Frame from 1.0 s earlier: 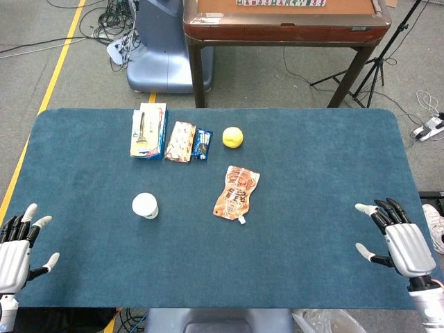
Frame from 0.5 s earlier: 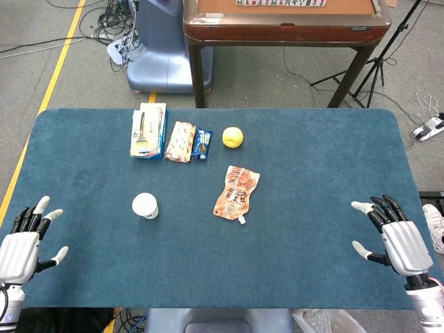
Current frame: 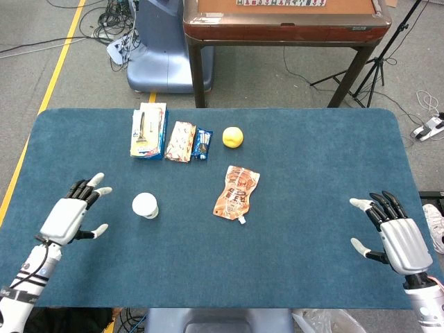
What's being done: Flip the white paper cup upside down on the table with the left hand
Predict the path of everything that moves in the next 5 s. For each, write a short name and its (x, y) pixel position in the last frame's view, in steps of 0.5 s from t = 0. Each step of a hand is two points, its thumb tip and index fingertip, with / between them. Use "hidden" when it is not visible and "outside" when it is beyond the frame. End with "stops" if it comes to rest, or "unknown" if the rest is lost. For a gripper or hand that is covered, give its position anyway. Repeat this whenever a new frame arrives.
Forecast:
white paper cup: (146, 206) (146, 206) (146, 206) (146, 207) (155, 206) (156, 205) (146, 205) stops
left robot hand: (107, 225)/(111, 189) (137, 218)/(148, 184) (141, 217)/(151, 187) (143, 218)/(151, 192) (152, 216)/(157, 193) (153, 212)/(157, 192) (142, 215)/(146, 182) (139, 217)/(151, 189) (147, 217)/(160, 192) stops
right robot hand: (352, 239)/(350, 200) (354, 239)/(352, 200) (357, 240)/(357, 201) (359, 240)/(360, 202) (360, 240)/(361, 202) (360, 239)/(361, 201) (362, 241)/(364, 202) (364, 241)/(365, 203) (365, 241)/(367, 203) (367, 243)/(369, 204) (369, 243)/(371, 205)

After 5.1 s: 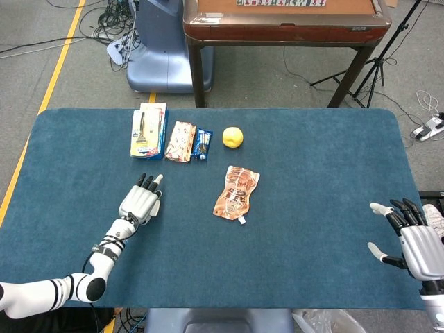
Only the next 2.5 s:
white paper cup: (144, 205) (148, 202) (155, 203) (151, 204) (146, 206) (146, 206)
left robot hand: (149, 217)/(160, 194) (152, 212)/(159, 191) (160, 212)/(164, 191) (154, 213)/(158, 191) (144, 212)/(146, 176) (136, 210)/(140, 175)

